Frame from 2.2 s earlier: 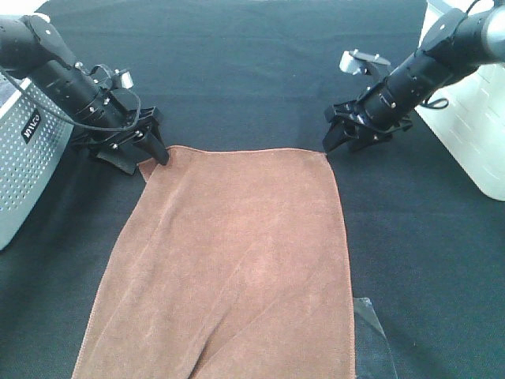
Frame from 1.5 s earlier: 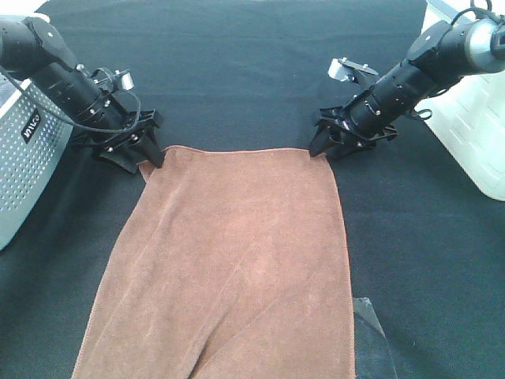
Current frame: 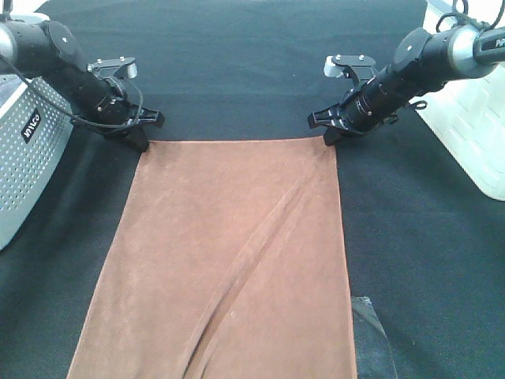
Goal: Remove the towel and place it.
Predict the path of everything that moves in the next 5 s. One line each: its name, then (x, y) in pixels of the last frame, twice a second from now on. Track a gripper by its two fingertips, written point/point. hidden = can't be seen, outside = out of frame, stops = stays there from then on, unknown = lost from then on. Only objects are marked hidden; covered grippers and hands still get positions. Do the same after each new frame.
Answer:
brown towel: (226, 268) (238, 257) (244, 251) (249, 246) stops
left gripper: (147, 148)/(144, 151) (161, 124)/(157, 126) (167, 116)/(163, 119) (173, 110)/(169, 112) (176, 109)/(172, 111) (178, 113)/(174, 115) (173, 109)/(167, 113) (162, 93)/(141, 95) (148, 71)/(108, 69) (102, 95)/(54, 95) (39, 165)/(10, 163)
right gripper: (326, 143)/(330, 144) (333, 116)/(337, 117) (329, 107)/(333, 109) (325, 100)/(329, 101) (322, 101)/(326, 103) (322, 109)/(326, 110) (326, 104)/(333, 106) (339, 68)/(357, 68) (357, 27)/(387, 23) (390, 82)/(423, 81) (412, 207)/(451, 208)

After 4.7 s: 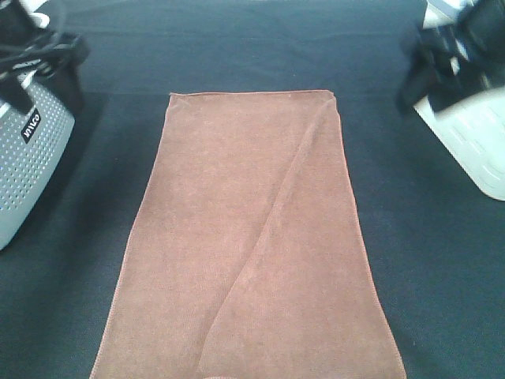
left gripper: (78, 112)/(27, 111) (19, 191)/(2, 188) outside outside outside outside outside outside outside outside outside
right gripper: (401, 111)/(436, 111) (418, 255)/(458, 256) (410, 301)/(431, 290) (398, 333)/(405, 313) (379, 351)/(391, 330) (377, 361)/(389, 344) (394, 363)/(401, 354) (407, 365)/(411, 361) (407, 360)/(412, 354) (421, 327)/(423, 311) outside

